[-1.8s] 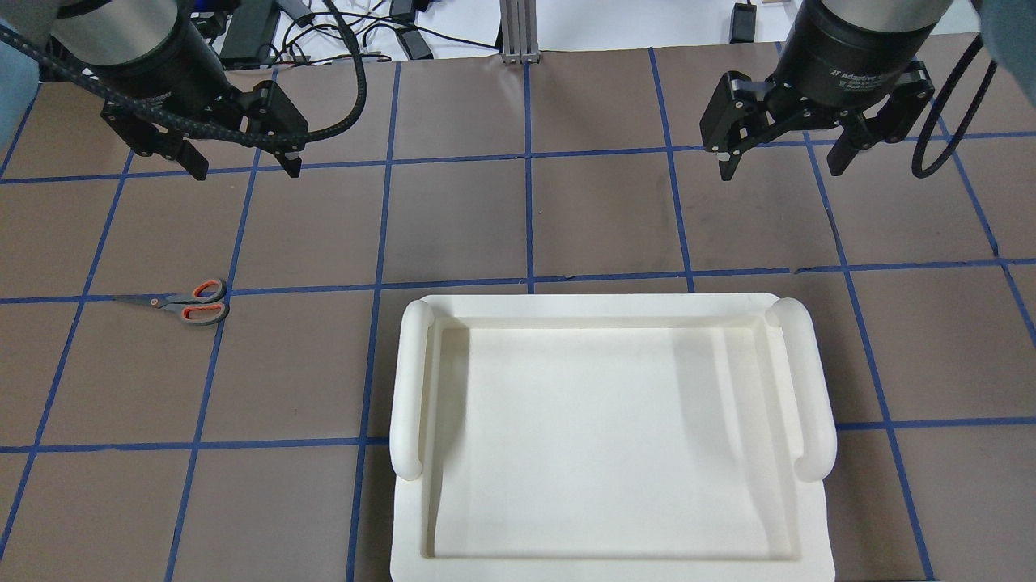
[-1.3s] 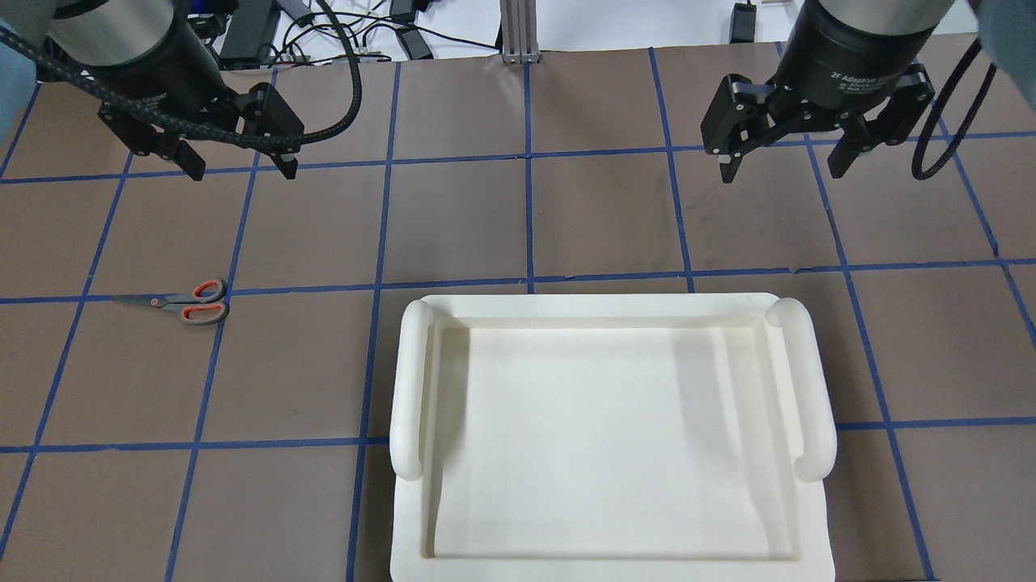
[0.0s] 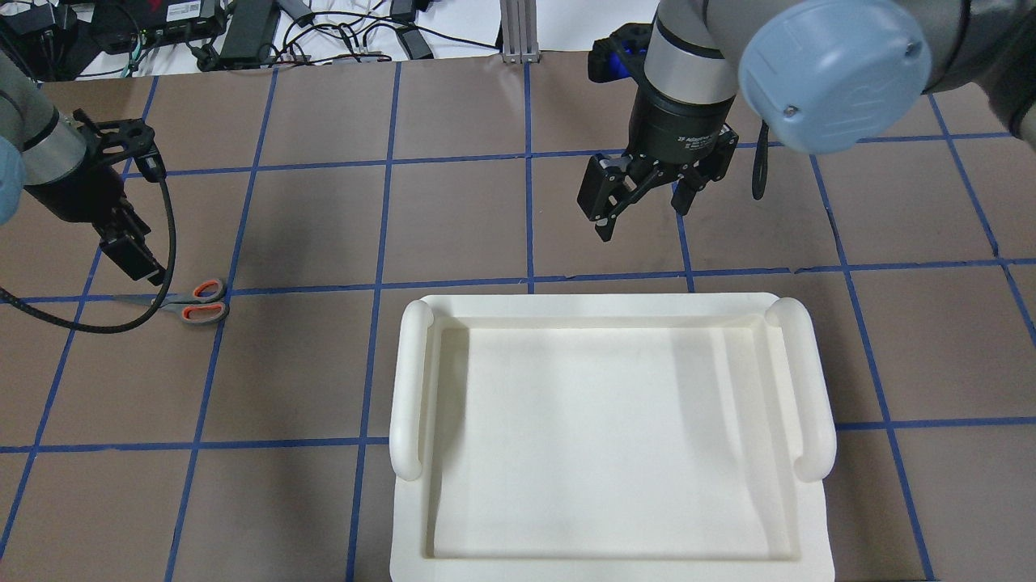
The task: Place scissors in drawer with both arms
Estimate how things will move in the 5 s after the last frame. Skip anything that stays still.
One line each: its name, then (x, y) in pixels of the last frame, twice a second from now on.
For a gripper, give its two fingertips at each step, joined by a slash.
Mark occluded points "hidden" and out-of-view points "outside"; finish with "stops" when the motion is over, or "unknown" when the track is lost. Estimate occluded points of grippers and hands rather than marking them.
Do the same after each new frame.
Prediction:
orange-handled scissors: (180, 302) (180, 302) (180, 302) (180, 302) (180, 302) (180, 302) (180, 303) (181, 306) (180, 306) (174, 300) (162, 281)
wooden drawer with white handle: hidden hidden hidden hidden hidden hidden hidden hidden (586, 377) (582, 359) (580, 331)
robot's left gripper: (148, 238)/(167, 280) (145, 250)/(137, 298) (162, 254)/(137, 302) (172, 267)/(148, 315) (175, 276)/(155, 324) (183, 287)/(164, 332) (187, 294)/(172, 330) (187, 303)/(179, 324) (186, 301)/(177, 321) (178, 294)/(170, 314) (167, 273)/(158, 293)
robot's right gripper: (606, 234)/(675, 211) (599, 256)/(631, 207) (603, 273)/(602, 221) (579, 290)/(574, 239) (578, 307)/(573, 257) (582, 326)/(577, 277) (581, 331)/(578, 285) (584, 319)/(578, 278) (586, 302)/(578, 261) (576, 270)/(570, 230) (576, 245)/(569, 204)

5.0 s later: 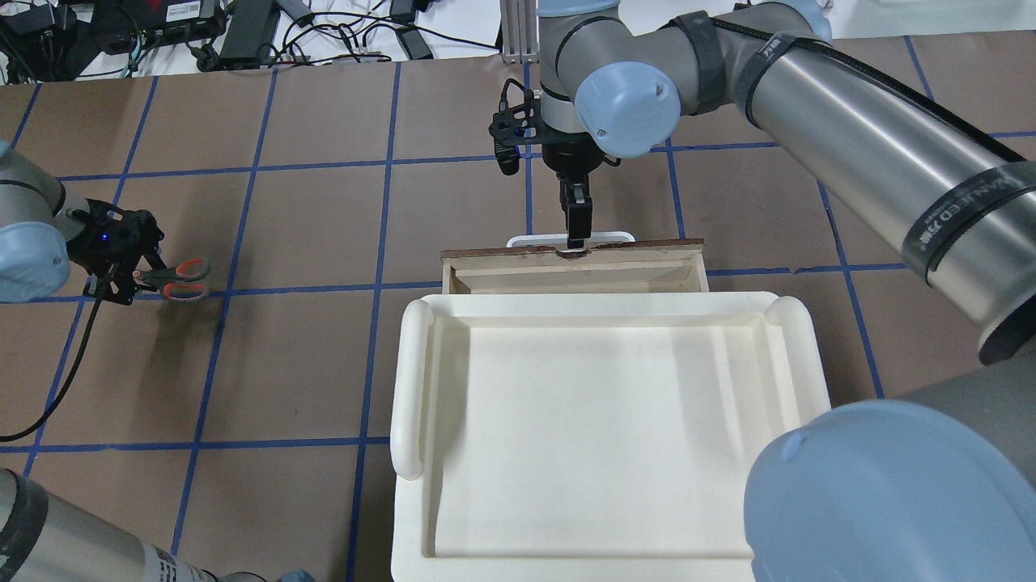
orange-handled scissors: (162, 280) (152, 261) (149, 254) (151, 241) (161, 218) (205, 191) (283, 181) (381, 204) (474, 230) (523, 248) (554, 267)
wooden drawer with white handle: (580, 330) (577, 311) (575, 299) stops
robot's left gripper: (167, 272)/(158, 292) (155, 252)/(144, 273) (153, 246)/(144, 266) (153, 240)/(143, 261) (163, 210)/(152, 231) (202, 187)/(193, 209) (273, 179)/(270, 202) (382, 199)/(383, 223) (467, 227)/(470, 252) (517, 242)/(522, 266) (546, 264)/(552, 287)
robot's right gripper: (576, 244)/(569, 203) (575, 223)/(569, 178) (570, 206)/(564, 162) (567, 194)/(561, 150) (573, 162)/(569, 115) (626, 136)/(629, 79) (696, 186)/(722, 122) (703, 197)/(777, 157) (717, 194)/(812, 175) stops

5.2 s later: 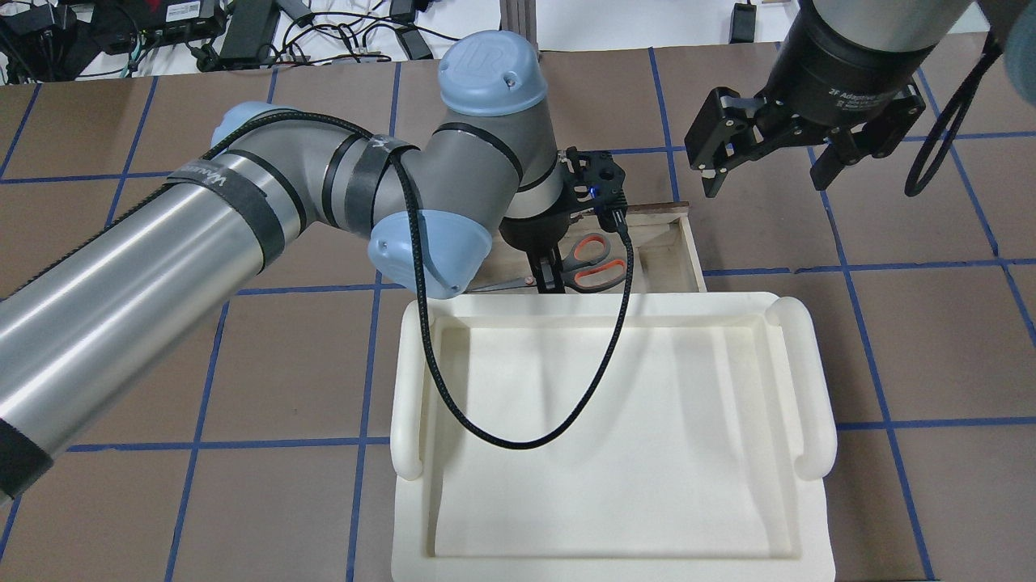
orange-handled scissors: (563, 273) (569, 282) (571, 289) stops
robot's left gripper: (551, 269)/(557, 293) (559, 283)/(564, 307) (555, 293)/(560, 317) (549, 268)/(558, 310) (496, 217)/(509, 259) (363, 156)/(384, 195) (262, 153)/(300, 183) (227, 177)/(285, 194) (209, 206)/(294, 207) (207, 230)/(295, 222) (199, 227)/(288, 221)

